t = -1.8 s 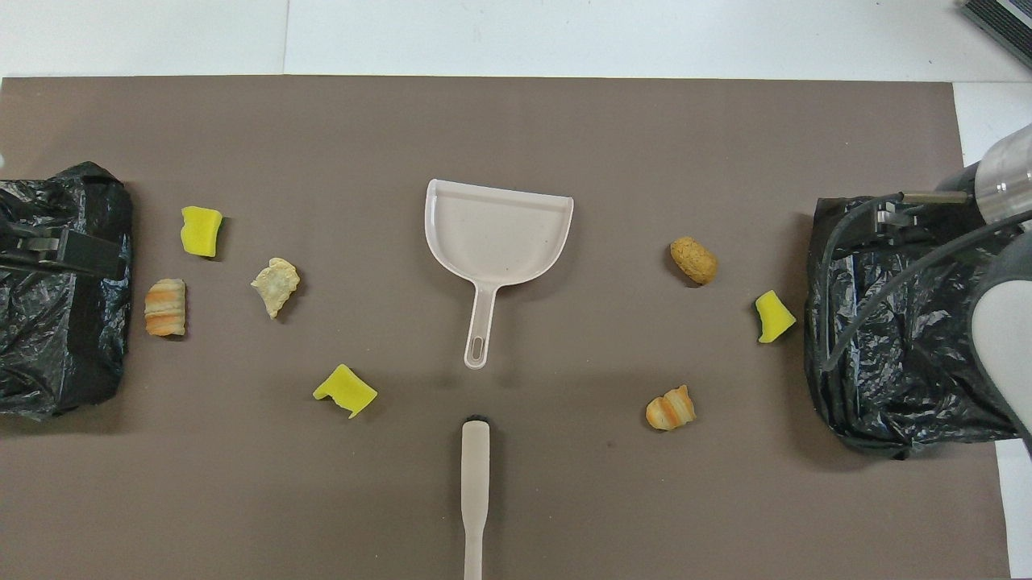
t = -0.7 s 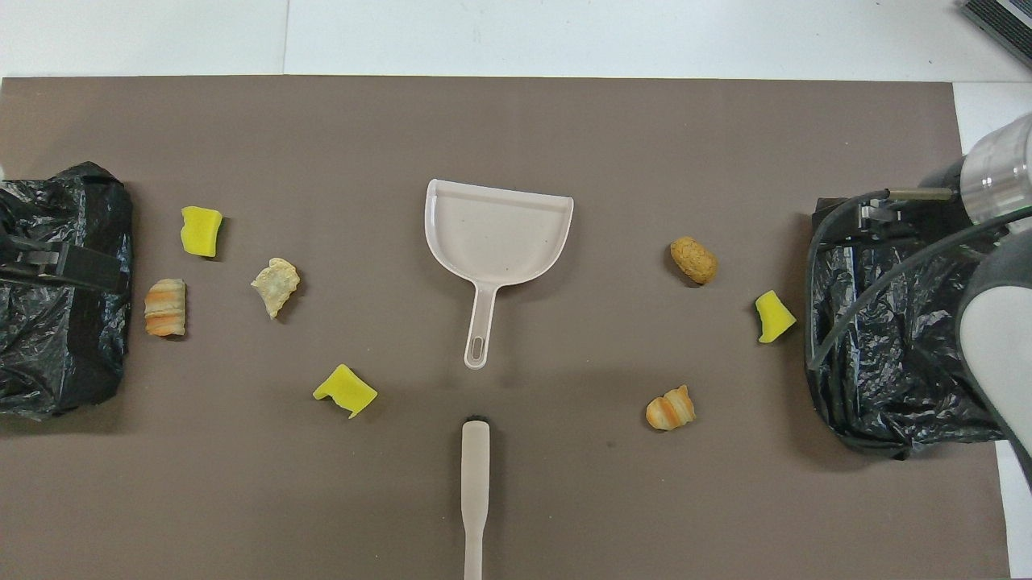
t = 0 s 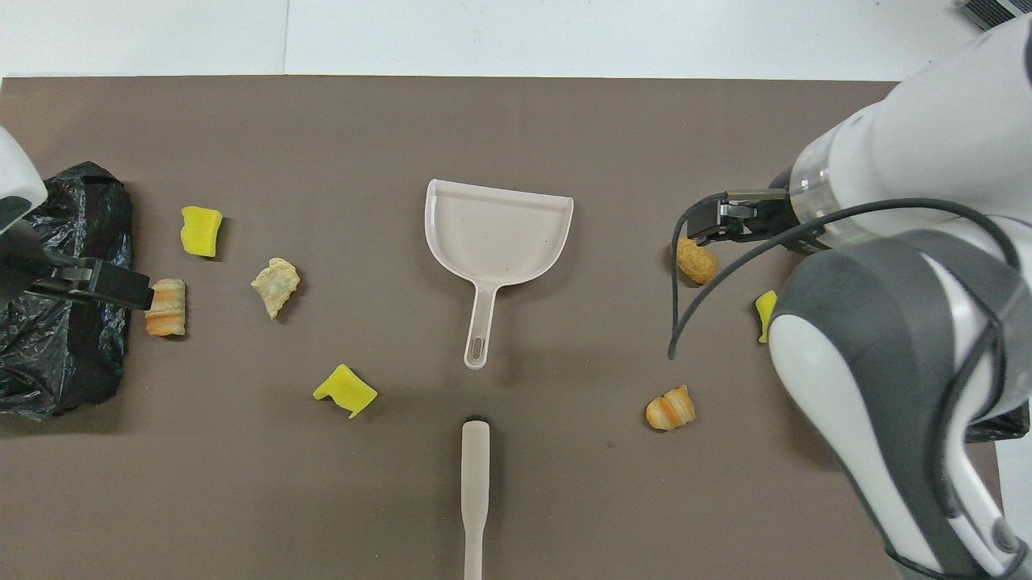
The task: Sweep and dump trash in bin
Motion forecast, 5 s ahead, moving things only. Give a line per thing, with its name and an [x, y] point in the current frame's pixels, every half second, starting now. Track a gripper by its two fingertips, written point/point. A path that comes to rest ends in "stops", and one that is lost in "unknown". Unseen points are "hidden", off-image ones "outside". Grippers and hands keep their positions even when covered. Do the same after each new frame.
beige dustpan: [497, 251] [497, 251] [497, 251] [497, 251] [497, 251] [502, 237] [525, 204] [548, 212] [542, 255] [533, 293] [522, 309]
beige hand brush: [474, 509] [474, 509] [474, 509] [474, 509] [474, 509] [474, 509] [474, 509] [462, 506] [368, 440] [257, 375] [142, 336]
robot's left gripper: [143, 298]/[55, 289] [230, 328]/[154, 313] [344, 413]/[278, 395] [413, 489]/[351, 465] [501, 557]/[439, 538] [507, 562]/[446, 547] [492, 563]/[456, 556] [470, 555]/[453, 553] [402, 483]/[383, 485] [276, 404]/[255, 409] [148, 371]/[126, 373]
robot's right gripper: [781, 239]/[698, 236] [635, 235]/[566, 226] [532, 273]/[470, 261] [506, 293]/[447, 284] [506, 298]/[453, 290] [499, 288]/[478, 284] [553, 253]/[532, 258] [606, 236]/[593, 252] [611, 247]/[610, 267] [586, 276]/[587, 297] [578, 289]/[579, 309]

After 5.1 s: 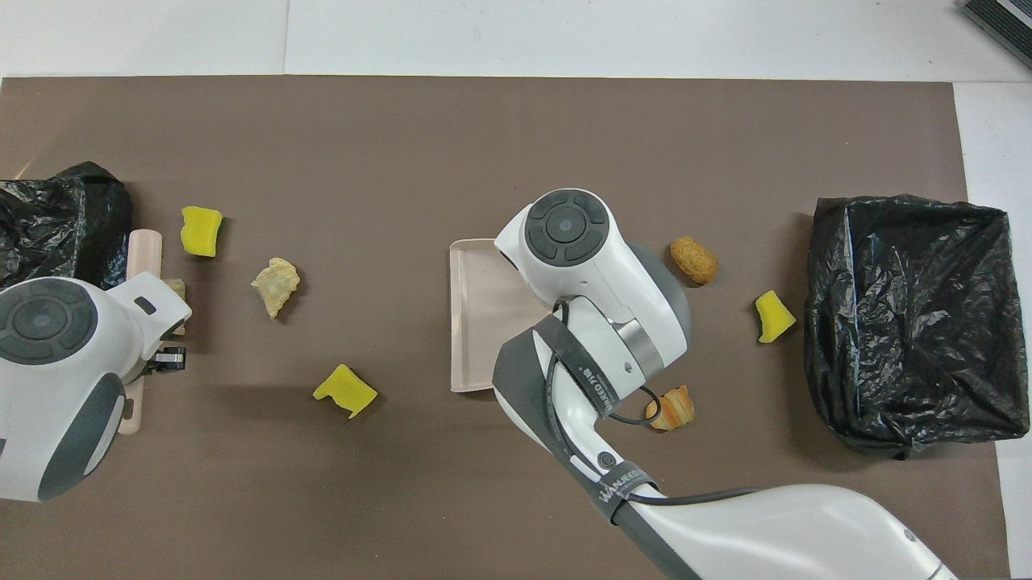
beige hand brush: [137, 330] [134, 317] [226, 310] [247, 288] [229, 243] [266, 257] [309, 287] [285, 291] [274, 331] [263, 372] [296, 383]
yellow sponge chunk: [200, 230] [206, 229] [265, 211] [292, 200] [295, 198] [340, 227] [394, 272] [400, 279] stops
striped croissant piece: [165, 308] [173, 307] [261, 301] [297, 301] [300, 301] [301, 303] [314, 320] [313, 324] [314, 324] [314, 324] [336, 325]
pale torn bread piece: [276, 287] [279, 286] [308, 282] [331, 279] [334, 279] [335, 281] [359, 309] [361, 314] [361, 314] [361, 314] [383, 310]
robot's left gripper: [141, 365]/[119, 365] [138, 349]/[118, 351] [238, 340]/[220, 341] [262, 322]/[244, 323] [216, 274]/[198, 272] [249, 281]/[234, 273] [295, 322]/[285, 310] [243, 311]/[230, 300] [193, 362]/[177, 354] [245, 410]/[228, 408] [310, 415]/[292, 417]

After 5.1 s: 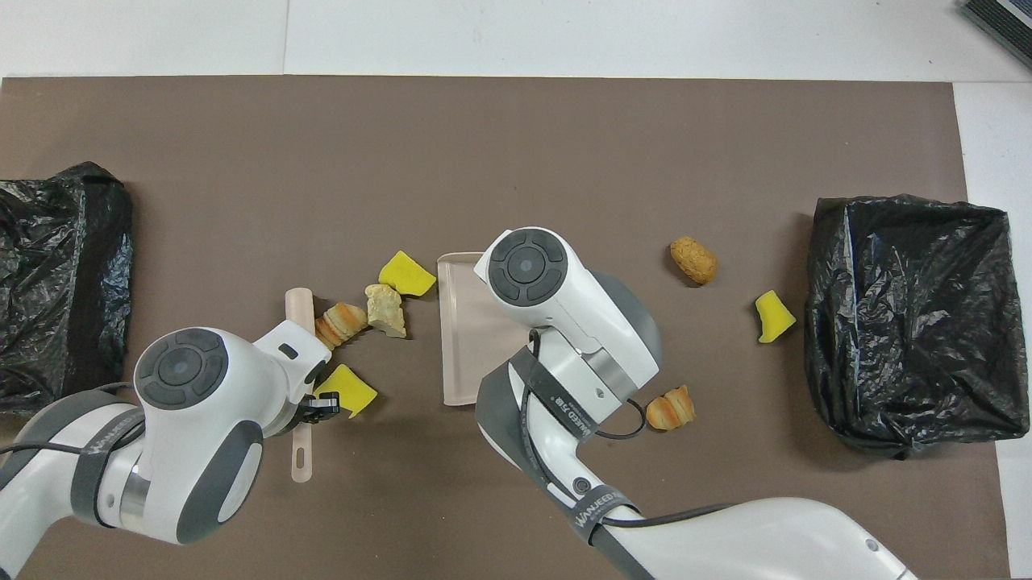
beige hand brush: [300, 383] [337, 333] [407, 349] [424, 380] [362, 421] [335, 479] [375, 441] [414, 405] [427, 392] [386, 368] [376, 371]
yellow sponge chunk: [406, 274] [420, 266] [465, 280] [485, 299] [487, 301] [484, 303] [483, 309] [482, 314] [486, 313] [488, 311] [510, 297]
notched yellow sponge chunk: [345, 390] [345, 390] hidden hidden hidden [346, 389] [391, 368] [433, 347] [452, 337] [450, 334] [469, 320]
striped croissant piece: [339, 325] [381, 311] [465, 328] [487, 343] [488, 346] [485, 348] [485, 353] [484, 358] [487, 358] [488, 356] [508, 344]
pale torn bread piece: [385, 309] [427, 310] [510, 337] [518, 337] [519, 339] [518, 343] [518, 347] [518, 351] [519, 351] [521, 350] [540, 334]
robot's left gripper: [312, 413]/[294, 416] [343, 361]/[326, 362] [412, 384]/[396, 380] [421, 412]/[405, 407] [369, 457]/[349, 459] [353, 503]/[335, 514] [384, 474]/[369, 482] [437, 435]/[421, 438] [448, 427]/[432, 428] [400, 399]/[384, 401] [391, 404]/[374, 407]
robot's right gripper: [563, 307]/[565, 327] [562, 307]/[564, 327] [561, 308]/[563, 328] [561, 308]/[563, 329] [562, 309]/[564, 329] [557, 311]/[561, 331] [556, 318]/[559, 338] [556, 318]/[559, 338] [555, 318]/[559, 338] [559, 317]/[562, 337] [583, 304]/[586, 325]

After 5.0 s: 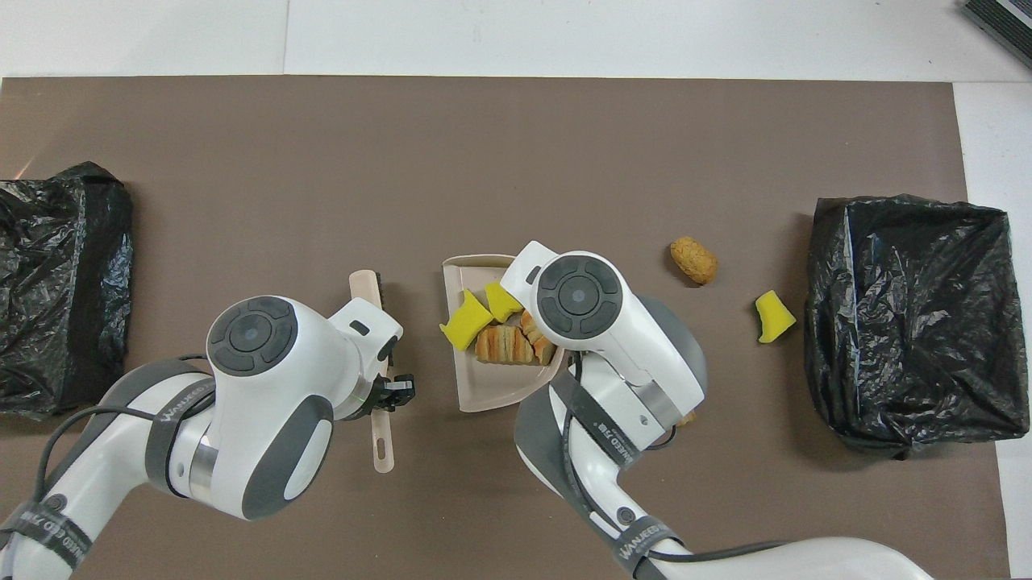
beige dustpan: [518, 327] [582, 310] [682, 303] [841, 297] [953, 294] [983, 299] [978, 302] [998, 312] [1021, 311] [994, 277] [843, 224]
beige hand brush: [374, 369] [417, 418] [450, 472] stops
yellow sponge chunk: [506, 298] [575, 275] [671, 266] [829, 257] [948, 254] [981, 260] [939, 264] [923, 270] [896, 261] [890, 258] hidden
notched yellow sponge chunk: [466, 321] [529, 302] [628, 291] [786, 282] [899, 276] [924, 279] [887, 280] [882, 289] [893, 297] [892, 299] hidden
striped croissant piece: [505, 345] [571, 330] [669, 324] [826, 318] [936, 313] [961, 317] [895, 323] [882, 328] [889, 350] [890, 353] hidden
pale torn bread piece: [537, 335] [609, 315] [708, 307] [867, 301] [983, 301] [1007, 308] [937, 317] [918, 323] [898, 314] [888, 292] hidden
robot's left gripper: [390, 402]/[373, 405] [430, 447]/[413, 450] [469, 511]/[452, 514] [469, 500]/[442, 507] [441, 410]/[381, 431] [373, 345]/[308, 355] [284, 300]/[217, 303] [209, 293]/[133, 294] [180, 290]/[101, 289] [178, 276]/[98, 274] [156, 272]/[72, 266]
robot's right gripper: [581, 305]/[583, 326] [650, 287]/[653, 309] [747, 277]/[752, 299] [925, 275]/[931, 299] outside outside outside outside outside outside [922, 259]/[902, 280]

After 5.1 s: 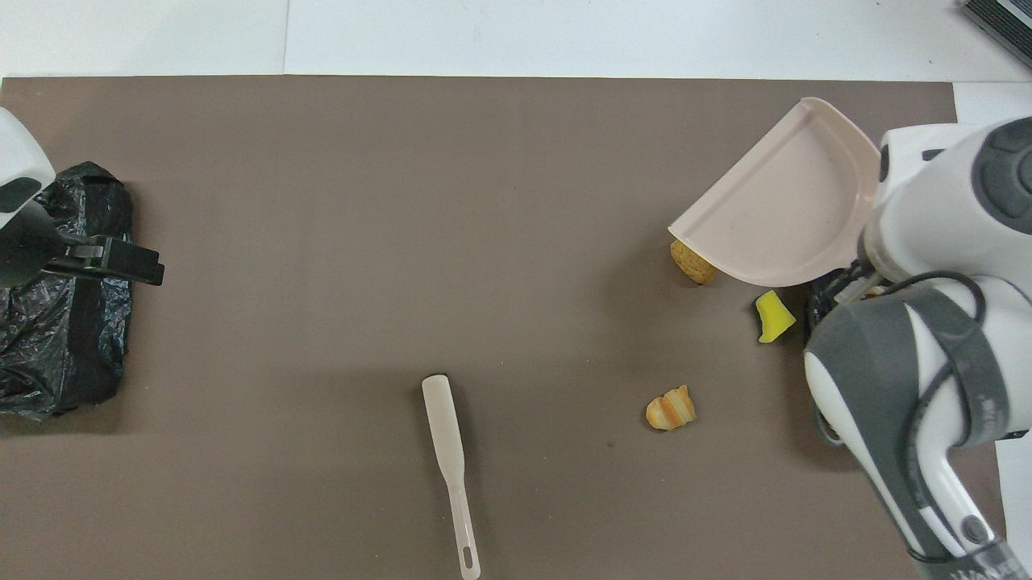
beige dustpan: [798, 209] [634, 202] [514, 223] [457, 235] [436, 250] [434, 252] [432, 250] [432, 244] [436, 247] [443, 253] [455, 246]
robot's left gripper: [152, 273]/[68, 268] [156, 295]/[72, 288] [129, 294]/[42, 290] stops
robot's right gripper: [870, 256]/[848, 275] [671, 258]/[648, 265] [533, 277]/[511, 279] [471, 281]/[450, 283] [451, 291]/[430, 292] [449, 297]/[428, 298] [450, 295]/[430, 296] [449, 288]/[428, 290] [451, 290]/[430, 291] [455, 295]/[435, 295] [477, 277]/[444, 276]

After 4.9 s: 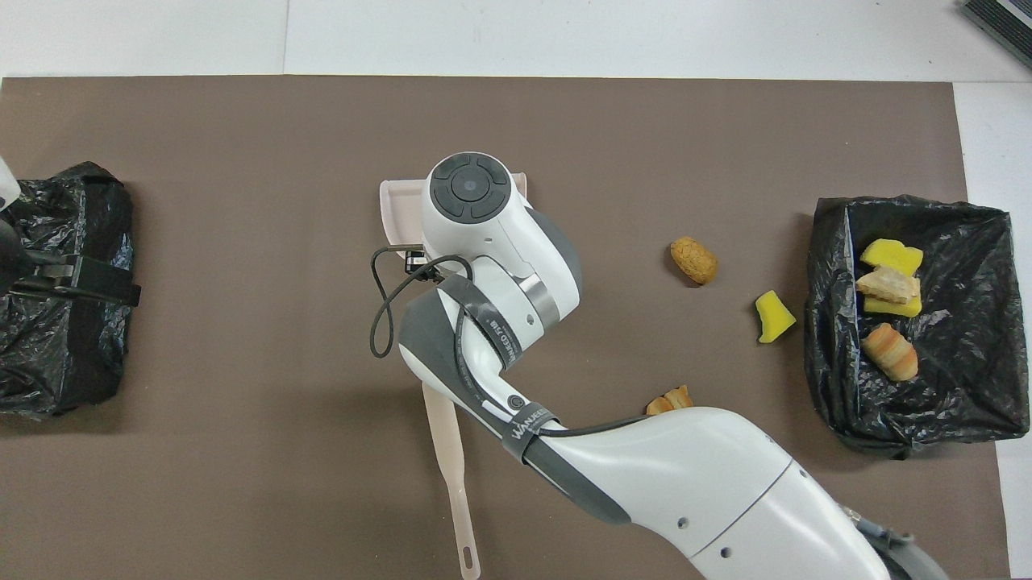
beige hand brush: [451, 474] [451, 474] [451, 474] [451, 474] [451, 474] [451, 474] [453, 474] [468, 472] [521, 462] [588, 452] [655, 462]
robot's left gripper: [128, 294]/[41, 290] [128, 294]/[41, 290] [128, 294]/[41, 290] [128, 294]/[41, 290] [128, 294]/[41, 290] [128, 293]/[41, 289] [127, 280]/[40, 275] [119, 278]/[34, 267] [150, 263]/[68, 251] [295, 245]/[223, 233] [438, 262]/[374, 258]
robot's right gripper: [475, 280]/[444, 279] [496, 257]/[432, 251] [515, 314]/[441, 317] [530, 468]/[461, 480] [512, 509]/[449, 525] [494, 517]/[445, 530] [490, 528]/[448, 541] [480, 535]/[463, 537] [524, 539]/[505, 537] [582, 526]/[563, 520] [628, 524]/[612, 511]

